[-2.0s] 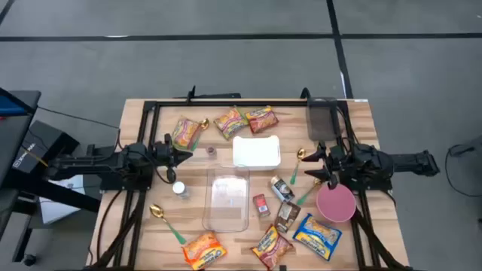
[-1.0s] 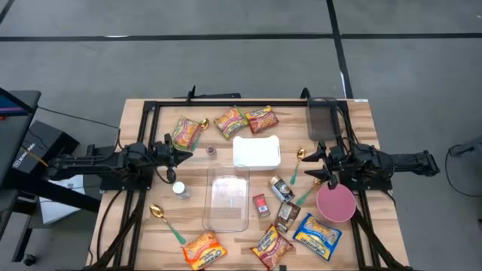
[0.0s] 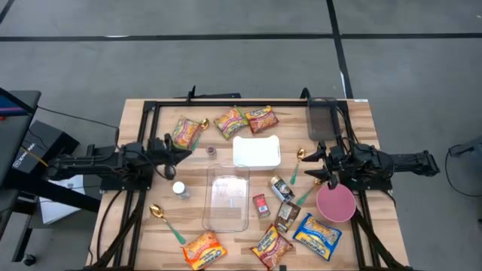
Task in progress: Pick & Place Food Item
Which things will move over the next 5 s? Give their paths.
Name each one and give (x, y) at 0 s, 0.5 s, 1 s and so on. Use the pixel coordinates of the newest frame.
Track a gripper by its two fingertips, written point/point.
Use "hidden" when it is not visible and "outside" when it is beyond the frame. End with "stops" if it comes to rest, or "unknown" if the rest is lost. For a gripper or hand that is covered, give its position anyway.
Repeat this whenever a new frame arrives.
robot's left gripper: (192, 152)/(192, 152) (174, 140)/(174, 140) (156, 121)/(156, 121) (153, 106)/(151, 111) (152, 83)/(151, 98) (143, 85)/(141, 101) (151, 88)/(151, 108) (146, 83)/(145, 109) (182, 74)/(190, 102) (194, 81)/(208, 100) (186, 100)/(201, 113)
robot's right gripper: (304, 172)/(301, 161) (304, 172)/(301, 161) (309, 164)/(305, 154) (355, 144)/(344, 132) (379, 125)/(368, 112) (374, 112)/(365, 97) (356, 109)/(350, 95) (327, 120)/(323, 107) (309, 145)/(308, 134) (304, 148)/(304, 138) (303, 147)/(303, 136)

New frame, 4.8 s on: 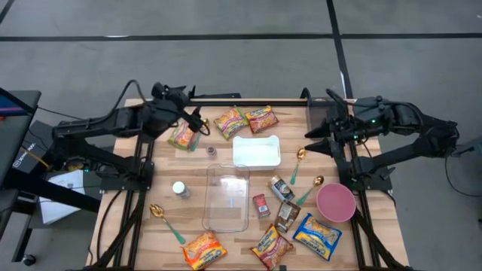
robot's left gripper: (186, 87)/(202, 101) (177, 119)/(193, 126) (180, 122)/(194, 127) (180, 129)/(190, 134) (180, 130)/(189, 134) (180, 130)/(187, 133) (182, 131)/(189, 134) (181, 134)/(187, 136) (183, 134)/(187, 135) (185, 132)/(186, 132) (188, 132)/(188, 132)

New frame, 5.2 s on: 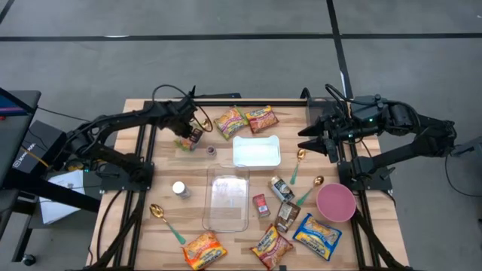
green and pink ramen packet: (188, 136) (191, 140) (197, 146) (209, 154) (224, 172) (232, 186) stops
robot's left gripper: (189, 134)/(189, 134) (190, 138)/(190, 138) (195, 146)/(195, 146) (207, 152)/(207, 152) (219, 171)/(219, 171) (227, 184)/(227, 184) stops
robot's right gripper: (297, 146)/(297, 135) (297, 144)/(296, 133) (295, 137)/(296, 127) (295, 134)/(295, 124) (295, 134)/(295, 124) (296, 137)/(295, 127) stops

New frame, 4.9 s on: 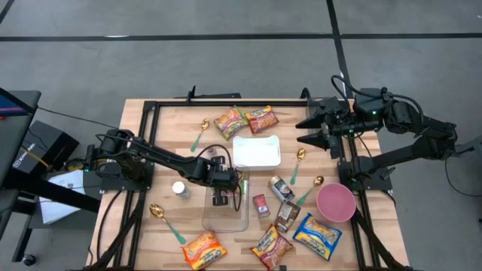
robot's left gripper: (228, 182)/(228, 182) (227, 182)/(227, 183) (228, 179)/(228, 185) (232, 172)/(233, 180) (229, 163)/(229, 170) (228, 162)/(228, 169) (227, 167)/(227, 173) (208, 182)/(209, 191) (195, 169)/(197, 186) (177, 174)/(180, 190) (168, 189)/(176, 205)

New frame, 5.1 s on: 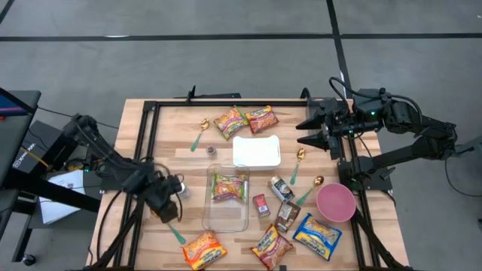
white-capped shaker bottle: (181, 190) (181, 190) (181, 190) (182, 191) (183, 192) (188, 186) (212, 173) (239, 161) (251, 157) (263, 152) (267, 151)
robot's left gripper: (170, 192)/(176, 209) (171, 189)/(178, 204) (176, 184)/(183, 198) (180, 184)/(186, 195) (185, 191)/(189, 199) (190, 188)/(191, 198) (220, 169)/(220, 181) (253, 155)/(253, 167) (278, 148)/(277, 160) (275, 152)/(275, 164) (275, 152)/(275, 164)
robot's right gripper: (296, 141)/(295, 129) (296, 140)/(295, 129) (296, 140)/(295, 129) (296, 140)/(295, 129) (296, 140)/(295, 129) (296, 140)/(293, 128) (285, 150)/(279, 136) (280, 156)/(274, 141) (293, 148)/(288, 133) (277, 156)/(273, 137) (266, 160)/(263, 138)

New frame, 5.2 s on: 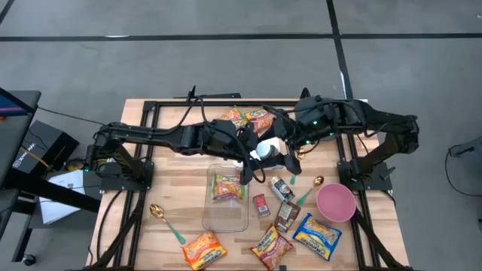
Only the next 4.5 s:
white-capped shaker bottle: (267, 151) (267, 151) (264, 155) (261, 159) (258, 163) (259, 163) (259, 162) (259, 162) (261, 160) (278, 138)
robot's left gripper: (274, 152)/(275, 164) (274, 152)/(275, 164) (267, 157)/(268, 168) (264, 159)/(264, 170) (263, 165)/(264, 176) (263, 165)/(264, 176) (264, 165)/(265, 175) (264, 165)/(265, 175) (258, 159)/(260, 179) (246, 156)/(247, 175)
robot's right gripper: (261, 161)/(259, 140) (261, 161)/(258, 140) (263, 163)/(261, 144) (264, 166)/(261, 147) (259, 169)/(257, 150) (257, 172)/(255, 154) (258, 172)/(256, 154) (256, 169)/(255, 157) (258, 166)/(257, 155) (272, 139)/(276, 128)

